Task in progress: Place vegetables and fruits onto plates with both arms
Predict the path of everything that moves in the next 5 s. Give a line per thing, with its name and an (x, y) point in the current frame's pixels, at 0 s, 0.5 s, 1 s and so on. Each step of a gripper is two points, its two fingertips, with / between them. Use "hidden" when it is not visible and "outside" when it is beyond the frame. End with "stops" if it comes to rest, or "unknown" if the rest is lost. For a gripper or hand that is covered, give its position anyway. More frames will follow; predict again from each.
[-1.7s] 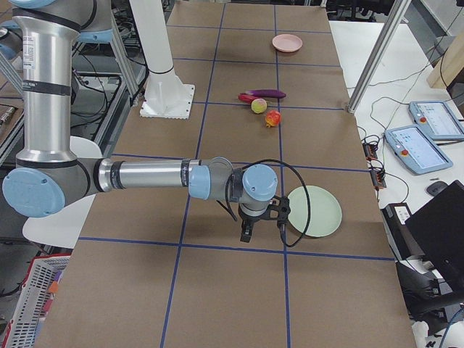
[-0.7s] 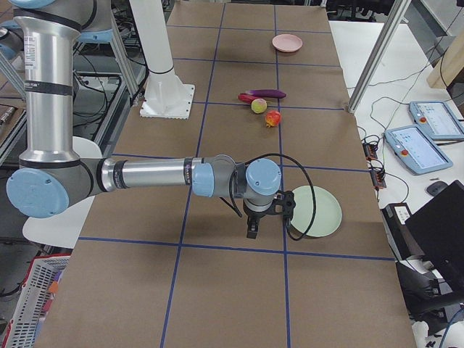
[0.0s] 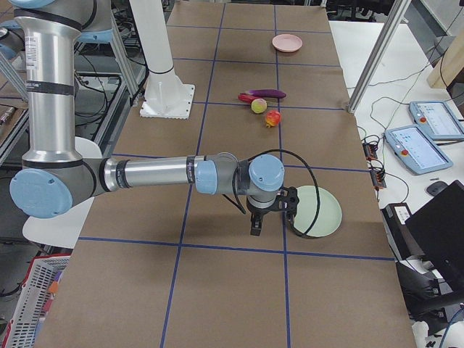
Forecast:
robot's left gripper: outside/(268, 0) outside outside outside (276, 16)/(277, 23) (277, 43)/(280, 50) (281, 68)/(284, 76) (279, 82)/(282, 91) (276, 90)/(278, 99) (273, 94)/(274, 101) (274, 96)/(274, 99)
robot's right gripper: (258, 203)/(255, 229) (258, 203)/(256, 228) (258, 204)/(256, 230) (257, 205)/(255, 230) (258, 204)/(256, 230) (258, 205)/(256, 230) (261, 194)/(259, 219) (278, 176)/(275, 202) (299, 141)/(294, 167) (305, 104)/(299, 128) (301, 90)/(295, 112)

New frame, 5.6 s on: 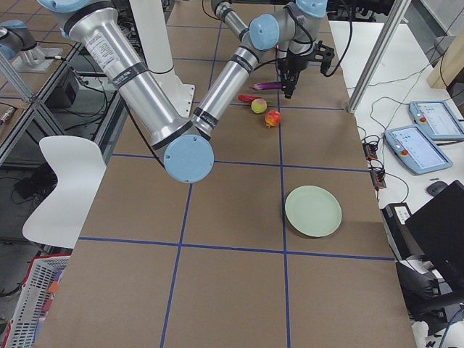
purple eggplant: (270, 86) (276, 79) (281, 73) (289, 60) (297, 46) (303, 35) (305, 31) (305, 28) (303, 27) (302, 26) (298, 29)
robot's left gripper: (281, 88)/(282, 92) (287, 84)/(287, 87) (293, 77)/(294, 80) (301, 63)/(302, 67) (308, 47)/(309, 50) (312, 37)/(312, 40) (312, 33)/(313, 36) (311, 31)/(311, 35) (311, 30)/(311, 34) (309, 29)/(309, 33) (305, 29)/(305, 33)
robot's right gripper: (293, 80)/(288, 97) (285, 82)/(281, 97) (280, 88)/(278, 102) (282, 97)/(281, 110) (284, 100)/(283, 113) (280, 101)/(280, 113) (277, 106)/(276, 118) (277, 111)/(276, 122) (276, 113)/(275, 124) (272, 115)/(272, 126) (274, 113)/(274, 122)

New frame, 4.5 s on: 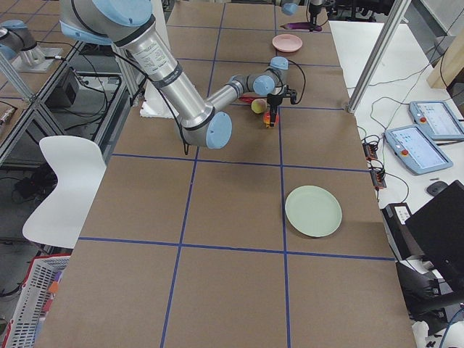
purple eggplant: (302, 26) (297, 29) (293, 31) (290, 33) stops
red pomegranate: (271, 118) (278, 114) (286, 109) (293, 108) (302, 115) (311, 122) (320, 134) (327, 161) (327, 179) (325, 193) (321, 200)
robot's left gripper: (309, 29)/(309, 33) (304, 29)/(304, 33) (297, 34)/(296, 38) (294, 37)/(292, 41) (297, 30)/(294, 40) (300, 19)/(298, 28) (301, 5)/(300, 15) (298, 0)/(299, 9) (289, 12)/(292, 20) (280, 28)/(284, 36) (277, 35)/(280, 44)
robot's right gripper: (272, 115)/(272, 126) (275, 112)/(274, 121) (285, 107)/(284, 117) (295, 101)/(294, 112) (306, 100)/(304, 111) (311, 111)/(311, 121) (320, 131)/(323, 141) (327, 158)/(331, 168) (329, 178)/(335, 188) (324, 193)/(330, 203) (317, 196)/(324, 206)

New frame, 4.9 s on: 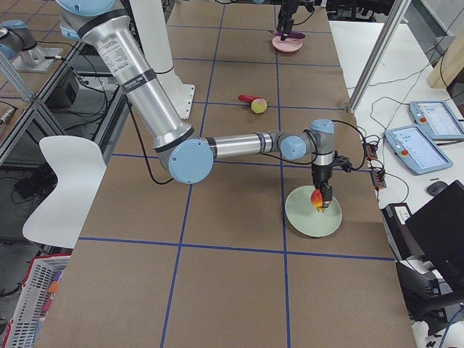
red chili pepper: (250, 99) (250, 99) (250, 99) (250, 99) hidden hidden hidden hidden hidden (279, 72) (286, 57)
robot's left gripper: (277, 33)/(281, 42) (270, 43)/(273, 53) (259, 59)/(261, 70) (249, 72)/(251, 83) (246, 84)/(247, 95) (245, 93)/(246, 103) (244, 97)/(245, 104) (249, 97)/(249, 99) (261, 86)/(262, 89) (274, 72)/(274, 75) (283, 58)/(284, 61)
robot's right gripper: (319, 197)/(325, 207) (315, 188)/(322, 201) (317, 175)/(323, 190) (320, 156)/(324, 173) (320, 132)/(322, 150) (317, 113)/(317, 132) (316, 105)/(315, 125) (318, 98)/(316, 118) (315, 78)/(312, 99) (301, 67)/(298, 85) (284, 72)/(282, 86)

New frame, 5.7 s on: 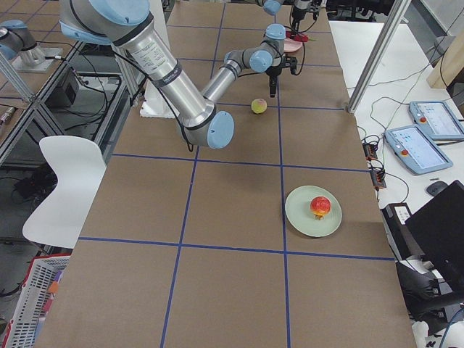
yellow peach: (259, 106) (259, 106) (259, 106) (259, 106) (259, 106) (259, 106) (262, 102) (265, 97) (269, 92) (281, 108) (294, 124)
robot's left gripper: (290, 37)/(290, 40) (292, 31)/(292, 33) (292, 29)/(291, 32) (291, 31)/(290, 35) (291, 33)/(290, 37) (288, 36)/(287, 39) (289, 34)/(287, 40) (292, 30)/(288, 42) (294, 30)/(290, 41) (293, 31)/(289, 42) (287, 27)/(283, 37)
robot's right gripper: (272, 84)/(272, 97) (265, 91)/(266, 102) (263, 94)/(263, 105) (261, 96)/(262, 107) (259, 97)/(260, 108) (259, 100)/(260, 111) (259, 101)/(260, 112) (260, 100)/(261, 109) (269, 89)/(269, 98) (283, 80)/(283, 91) (296, 108)/(300, 119)

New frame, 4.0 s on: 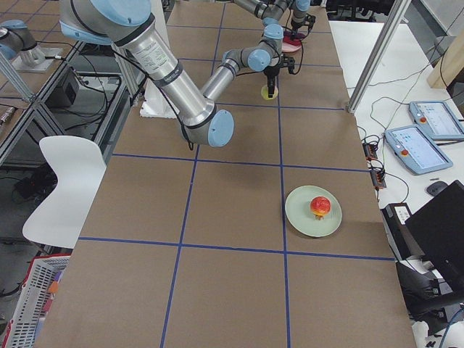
yellow peach: (269, 92) (282, 109) (295, 125) (304, 144) (303, 165) (303, 187) (301, 198) (297, 203) stops
robot's left gripper: (294, 30)/(290, 41) (292, 31)/(288, 42) (287, 26)/(283, 35) (289, 9)/(286, 18) outside/(282, 3) outside outside outside outside outside outside
robot's right gripper: (270, 87)/(270, 97) (284, 82)/(285, 93) (297, 111)/(301, 121) (305, 138)/(312, 149) (308, 166)/(316, 178) (303, 184)/(310, 197) (298, 191)/(304, 204) (298, 188)/(304, 206) (296, 190)/(300, 212) (283, 192)/(286, 215) (274, 195)/(273, 220)

